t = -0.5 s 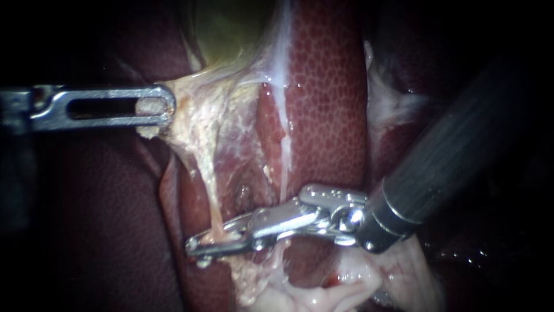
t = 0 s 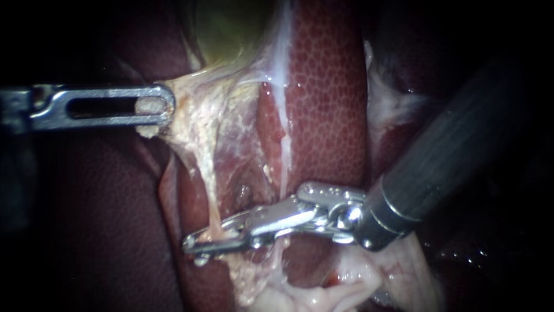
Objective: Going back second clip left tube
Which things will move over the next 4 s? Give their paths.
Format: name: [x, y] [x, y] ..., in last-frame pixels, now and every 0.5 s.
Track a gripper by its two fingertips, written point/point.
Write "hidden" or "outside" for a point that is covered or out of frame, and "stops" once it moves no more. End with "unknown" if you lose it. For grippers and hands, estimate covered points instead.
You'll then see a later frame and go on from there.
white surgical clip: [212, 244] [221, 240] [229, 236] [218, 236] [220, 236] [221, 236] [222, 236] [228, 236] [236, 237]
green gallbladder with pale duct: [220, 81] [220, 81] [220, 81] [220, 81] [220, 81] [220, 81] [220, 81] [224, 84] [230, 88]
left gripper: [175, 103]/[171, 111] [175, 104]/[170, 112] [174, 104]/[170, 112] [173, 106]/[170, 114] [173, 106]/[170, 114] [173, 106]/[170, 114] [174, 106]/[170, 114] [184, 110]/[179, 118] [196, 116]/[191, 124]
right gripper: [185, 240]/[188, 253] [203, 222]/[206, 247] [221, 204]/[224, 242] [232, 193]/[238, 237] [250, 185]/[256, 231] [267, 177]/[274, 224] [308, 151]/[314, 204] [334, 136]/[342, 192] [333, 138]/[342, 195]

